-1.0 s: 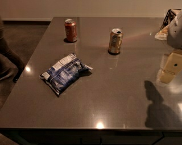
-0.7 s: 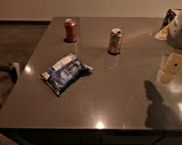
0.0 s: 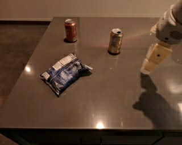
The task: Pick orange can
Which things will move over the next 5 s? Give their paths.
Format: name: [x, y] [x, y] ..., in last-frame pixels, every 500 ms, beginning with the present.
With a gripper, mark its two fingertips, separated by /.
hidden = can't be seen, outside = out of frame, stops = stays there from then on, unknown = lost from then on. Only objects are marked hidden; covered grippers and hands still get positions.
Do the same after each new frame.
orange can: [115, 41] [115, 41] [115, 41] [115, 41] [115, 41] [115, 41] [115, 41] [115, 41] [115, 41] [112, 39] [100, 35]
robot gripper: [145, 72]/[151, 30] [133, 65]/[148, 29] [124, 60]/[143, 28] [117, 56]/[139, 28] [114, 53]/[136, 28] [113, 51]/[135, 28] [113, 48]/[135, 27] [113, 47]/[133, 28] [114, 45]/[129, 29] [119, 40]/[122, 33] [126, 35]/[125, 32]

